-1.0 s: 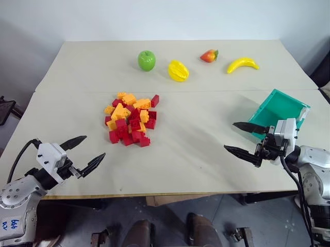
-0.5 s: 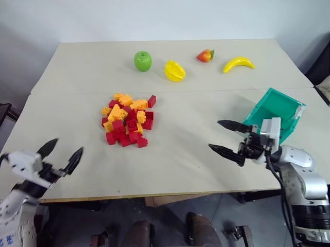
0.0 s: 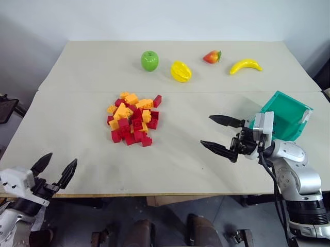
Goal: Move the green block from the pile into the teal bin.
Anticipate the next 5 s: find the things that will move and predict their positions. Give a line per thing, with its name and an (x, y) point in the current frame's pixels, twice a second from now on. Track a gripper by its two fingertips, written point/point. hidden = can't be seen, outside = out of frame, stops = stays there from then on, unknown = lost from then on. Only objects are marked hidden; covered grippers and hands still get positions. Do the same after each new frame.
green block: (127, 118) (127, 118) (120, 117) (117, 116) (115, 116) (118, 116) (119, 115) (115, 115) (114, 112) (131, 116) (176, 129)
pile of red and orange blocks: (134, 119) (134, 119) (131, 118) (127, 119) (124, 120) (126, 119) (127, 119) (124, 120) (124, 120) (125, 119) (127, 118)
left gripper: (53, 153)/(77, 158) (132, 134)/(134, 136) (120, 108)/(123, 110) (103, 113)/(106, 115) (88, 130)/(92, 133) (54, 140)/(73, 147) (95, 108)/(113, 122) (109, 101)/(124, 115) (109, 107)/(120, 117) (127, 113)/(135, 123) (173, 123)/(177, 136)
right gripper: (209, 117)/(200, 140) (216, 121)/(206, 144) (212, 117)/(202, 142) (210, 117)/(200, 142) (206, 118)/(197, 142) (202, 116)/(195, 141) (201, 117)/(194, 142) (202, 116)/(193, 140) (204, 116)/(194, 140) (215, 120)/(203, 144) (241, 131)/(225, 152)

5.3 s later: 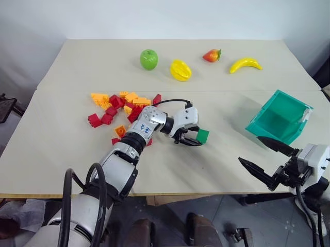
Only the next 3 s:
green block: (203, 136) (200, 139) (200, 139) (200, 139) (227, 129) (261, 116) (277, 115)
left gripper: (201, 129)/(202, 144) (171, 112)/(173, 133) (144, 117)/(149, 140) (121, 130)/(129, 154) (127, 124)/(138, 146) (135, 116)/(148, 137) (139, 111)/(153, 131)
right gripper: (257, 137)/(238, 157) (266, 142)/(247, 161) (237, 136)/(223, 155) (197, 128)/(191, 147) (225, 121)/(220, 132) (260, 109)/(256, 113) (282, 105)/(274, 105)

